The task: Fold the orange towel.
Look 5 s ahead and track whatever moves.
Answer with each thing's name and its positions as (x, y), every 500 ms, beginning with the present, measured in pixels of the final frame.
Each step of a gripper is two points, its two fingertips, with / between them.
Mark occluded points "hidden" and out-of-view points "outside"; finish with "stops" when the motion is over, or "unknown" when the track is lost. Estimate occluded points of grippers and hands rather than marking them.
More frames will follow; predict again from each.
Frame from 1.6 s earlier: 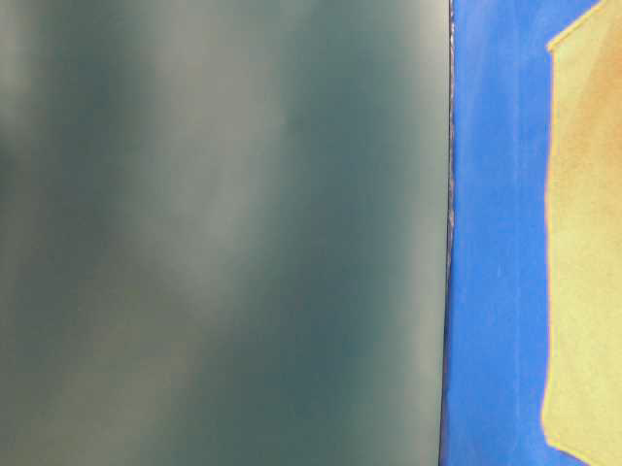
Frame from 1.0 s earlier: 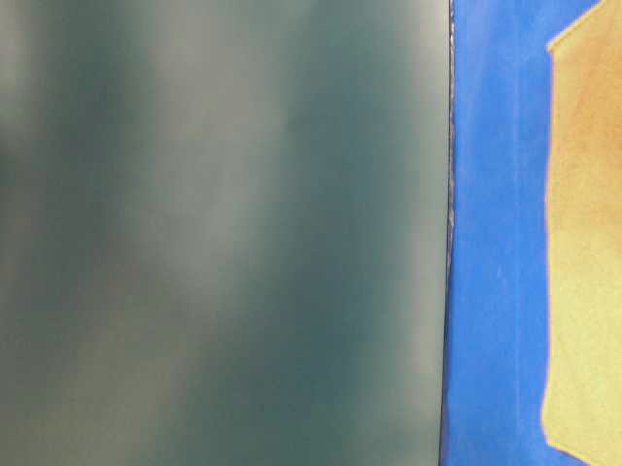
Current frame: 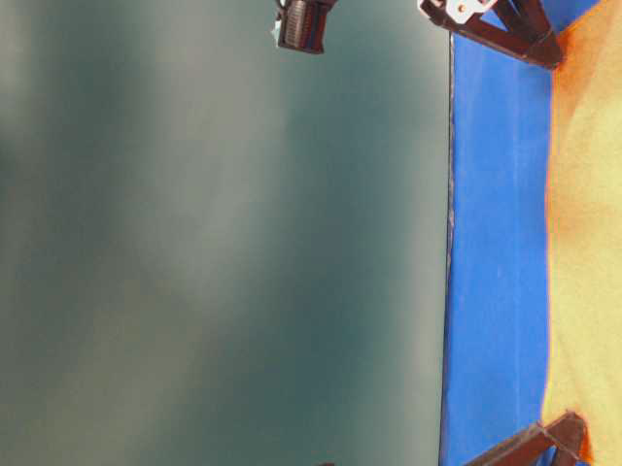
orange towel: (589, 236) (588, 236) (576, 234) (558, 229) (552, 225) hidden hidden hidden hidden hidden hidden
left gripper: (582, 422)/(573, 415) (569, 425)/(562, 419) (535, 423)/(530, 417) (509, 435)/(503, 428) (523, 460)/(515, 453) outside outside outside (614, 460)/(605, 451) outside outside
right gripper: (561, 61)/(554, 67) (561, 60)/(555, 66) (533, 56)/(527, 63) (489, 39)/(482, 46) (484, 19)/(476, 27) outside outside outside outside outside outside

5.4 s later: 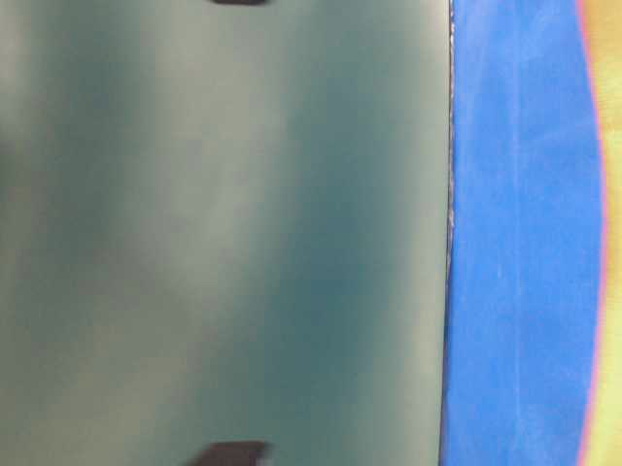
orange towel: (610, 238) (506, 233) (501, 233) (505, 189) (505, 116) (510, 70) (532, 130) (554, 189) (560, 189) (567, 213) (569, 223)
left gripper: outside outside (412, 447)/(400, 435) (431, 233)/(414, 219) (432, 103)/(408, 97) (450, 23)/(423, 22) (536, 136)/(522, 131) (620, 250)/(620, 240) (620, 328)/(620, 254) (600, 406)/(592, 366) (431, 460)/(422, 448)
right gripper: outside outside (390, 15)/(381, 23) (345, 148)/(338, 155) (349, 130)/(342, 136) (359, 125)/(352, 131) (394, 178)/(385, 183) (428, 230)/(418, 236) (433, 228)/(424, 234) (417, 198)/(410, 204) (379, 106)/(373, 113)

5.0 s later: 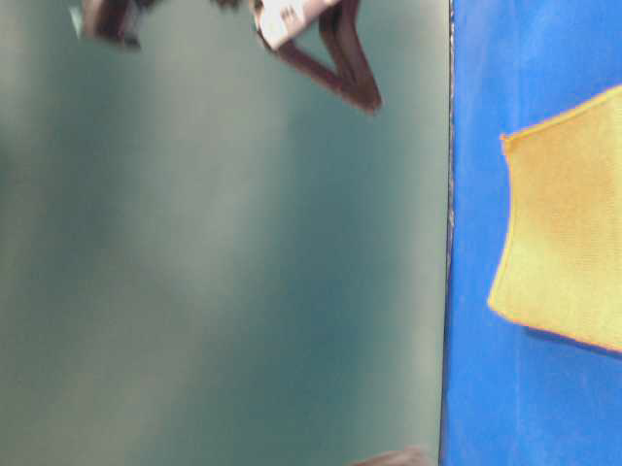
orange towel: (569, 223) (569, 223) (569, 223) (569, 223) (569, 223) (563, 223) (550, 223) (543, 223) (549, 219) (554, 216) (583, 220)
left gripper: (430, 460)/(420, 449) (417, 420)/(408, 410) (405, 380)/(396, 371) (451, 336)/(442, 328) (538, 288)/(531, 282) (523, 293)/(517, 287) (500, 292)/(494, 286) (490, 291)/(482, 285) (511, 310)/(503, 301) (533, 328)/(524, 317) (596, 357)/(593, 341)
right gripper: (379, 105)/(372, 112) (388, 112)/(381, 119) (397, 120)/(390, 127) (450, 137)/(444, 143) (535, 159)/(530, 165) (526, 156)/(520, 162) (499, 144)/(493, 151) (482, 141)/(476, 147) (497, 126)/(489, 134) (511, 112)/(501, 120) (589, 101)/(586, 112)

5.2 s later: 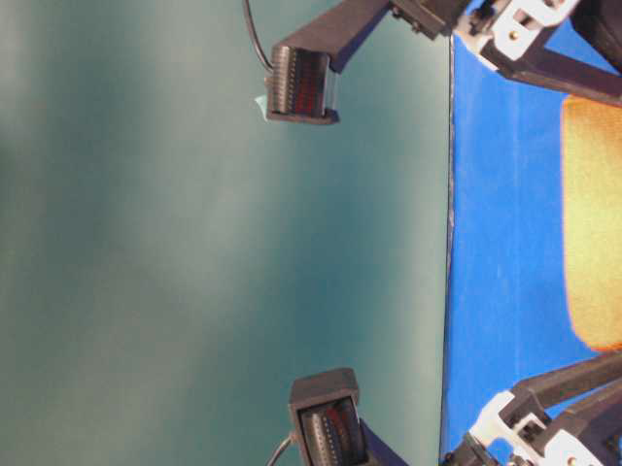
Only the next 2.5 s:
left gripper: (620, 369)/(620, 351) (550, 389)/(547, 378) (377, 456)/(366, 446) outside outside outside
right gripper: (620, 97)/(620, 109) (555, 82)/(550, 103) (393, 18)/(378, 47) outside outside outside

